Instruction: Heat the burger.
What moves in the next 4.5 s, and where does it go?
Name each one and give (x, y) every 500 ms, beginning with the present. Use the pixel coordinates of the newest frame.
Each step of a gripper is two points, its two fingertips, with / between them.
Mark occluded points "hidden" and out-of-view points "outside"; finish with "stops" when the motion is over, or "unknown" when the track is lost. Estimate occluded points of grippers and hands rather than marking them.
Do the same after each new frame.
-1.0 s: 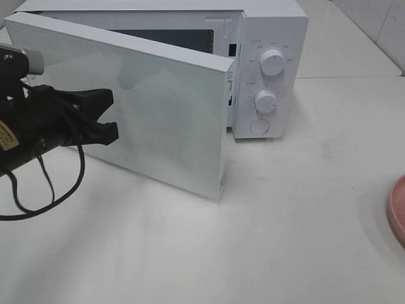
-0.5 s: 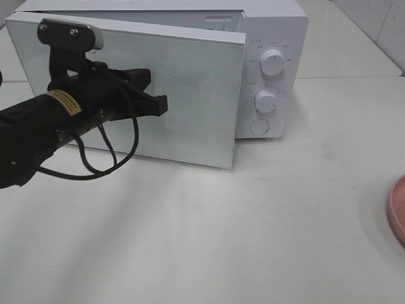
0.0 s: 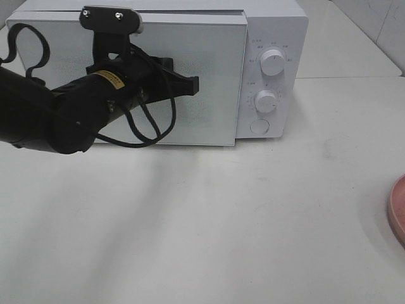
black robot gripper: (197, 85)/(172, 65) (221, 88)/(194, 68) (214, 90)/(187, 72) (209, 153)/(202, 134) (151, 209)/(147, 174) (6, 184)/(2, 163) outside outside outside outside

